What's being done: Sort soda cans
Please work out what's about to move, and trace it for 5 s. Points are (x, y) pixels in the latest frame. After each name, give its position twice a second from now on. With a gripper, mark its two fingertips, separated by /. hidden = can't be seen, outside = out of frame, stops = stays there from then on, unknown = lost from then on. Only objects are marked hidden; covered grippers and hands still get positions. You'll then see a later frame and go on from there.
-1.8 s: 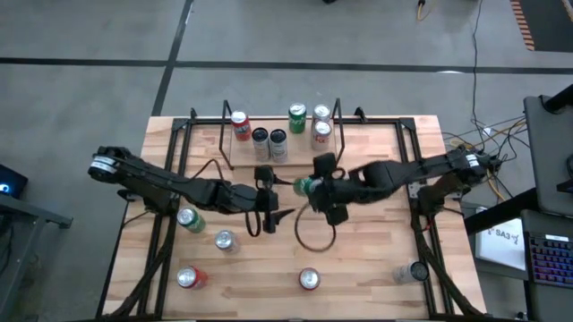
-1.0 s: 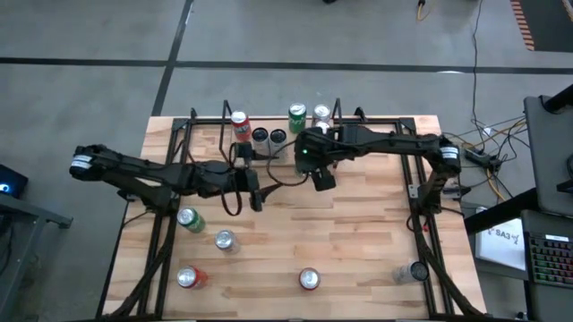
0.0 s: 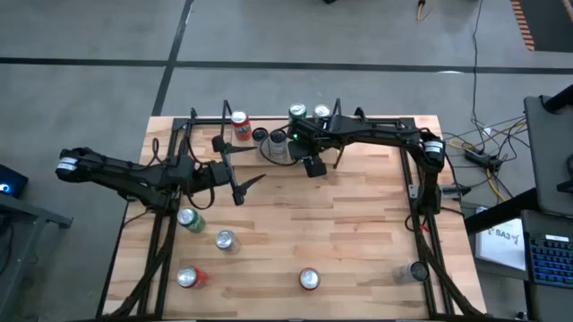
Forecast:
robot's right gripper: (304, 160)/(301, 145) (304, 159)/(301, 143) (303, 159)/(299, 141) (302, 159)/(299, 141) (303, 153)/(301, 135) (301, 153)/(300, 134) (301, 151)/(300, 133) (302, 150)/(301, 132) (304, 151)/(306, 132) (308, 165)/(313, 146) (307, 158)/(311, 150)

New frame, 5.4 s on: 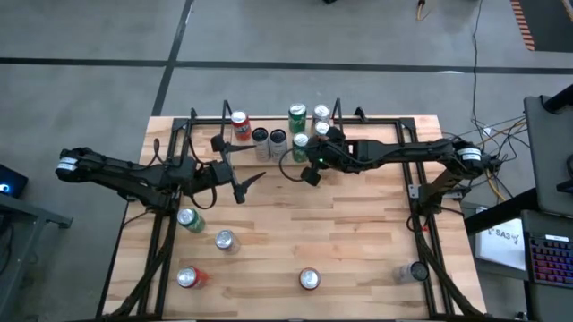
robot's left gripper: (257, 147)/(265, 171) (257, 146)/(265, 170) (257, 146)/(265, 170) (257, 146)/(265, 170) (257, 146)/(265, 170) (247, 139)/(258, 162) (249, 151)/(254, 173) (252, 145)/(252, 146) (252, 141)/(252, 141) (251, 135)/(251, 135) (257, 148)/(257, 148)
robot's right gripper: (309, 153)/(309, 153) (310, 147)/(310, 147) (308, 144)/(308, 144) (309, 143)/(309, 143) (306, 148)/(306, 148) (306, 145)/(306, 145) (302, 145)/(302, 145) (303, 142)/(303, 142) (304, 143)/(304, 143) (302, 135)/(302, 135) (300, 145)/(300, 145)

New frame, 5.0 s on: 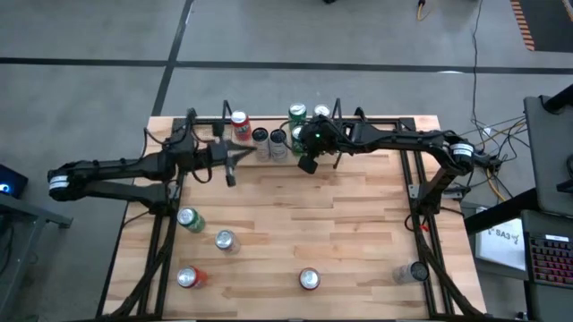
robot's left gripper: (257, 148)/(257, 148) (268, 151)/(268, 151) (268, 150)/(268, 150) (268, 150)/(268, 150) (274, 151)/(274, 151) (273, 151)/(273, 151) (273, 151)/(273, 151) (273, 151)/(273, 151) (276, 151)/(276, 151) (276, 188)/(276, 188) (252, 211)/(252, 211)
robot's right gripper: (300, 145)/(300, 145) (302, 139)/(302, 139) (303, 137)/(303, 137) (302, 137)/(302, 137) (302, 135)/(302, 135) (303, 134)/(303, 134) (303, 134)/(303, 134) (302, 137)/(302, 137) (308, 146)/(308, 146) (330, 172)/(330, 172) (335, 196)/(335, 196)

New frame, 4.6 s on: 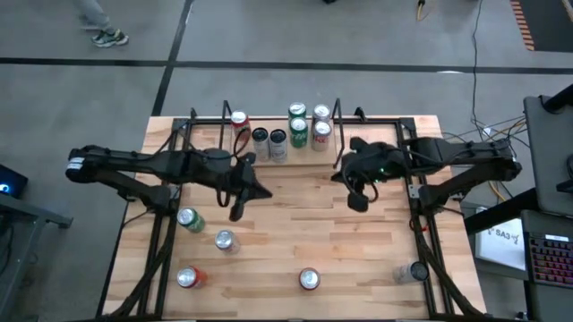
robot's left gripper: (272, 195)/(272, 195) (244, 215)/(244, 215) (236, 230)/(236, 230) (221, 237)/(223, 240) (214, 229)/(226, 247) (218, 229)/(230, 247) (223, 233)/(234, 250) (230, 233)/(239, 248) (267, 193)/(274, 211) (295, 159)/(299, 178) (301, 150)/(306, 167)
robot's right gripper: (331, 178)/(331, 178) (336, 200)/(336, 199) (335, 203)/(335, 203) (334, 204)/(334, 204) (334, 204)/(334, 204) (334, 204)/(334, 204) (334, 204)/(334, 204) (334, 204)/(334, 204) (349, 201)/(349, 201) stops

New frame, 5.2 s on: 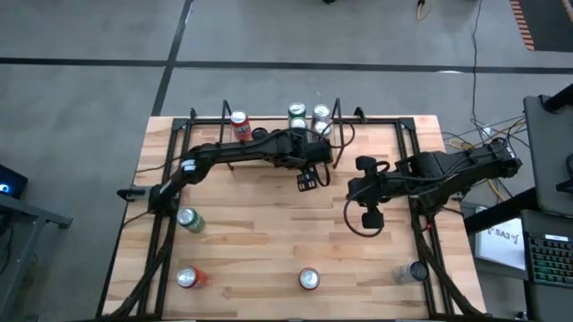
robot's left gripper: (305, 152)/(308, 169) (305, 145)/(310, 162) (307, 147)/(311, 163) (309, 146)/(312, 162) (309, 144)/(312, 160) (309, 145)/(312, 161) (309, 145)/(311, 161) (309, 145)/(312, 161) (309, 143)/(313, 163) (309, 139)/(313, 159) (303, 137)/(306, 158)

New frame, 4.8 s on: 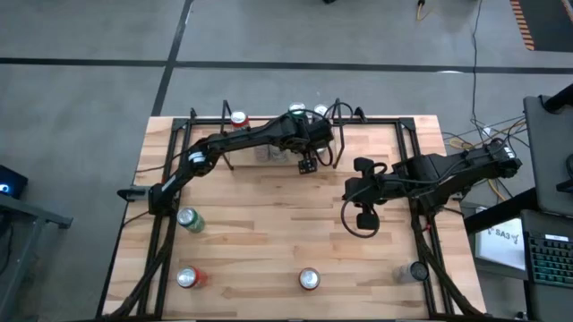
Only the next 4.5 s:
robot's left gripper: (306, 138)/(310, 158) (303, 138)/(304, 154) (307, 159)/(307, 162) (308, 164)/(308, 164) (301, 160)/(301, 160) (307, 150)/(307, 150) (307, 148)/(307, 148) (311, 149)/(311, 149) (307, 152)/(307, 152) (301, 147)/(301, 147)
robot's right gripper: (343, 199)/(343, 199) (336, 198)/(336, 198) (335, 190)/(335, 190) (336, 171)/(336, 171) (328, 153)/(328, 153) (326, 147)/(326, 147) stops

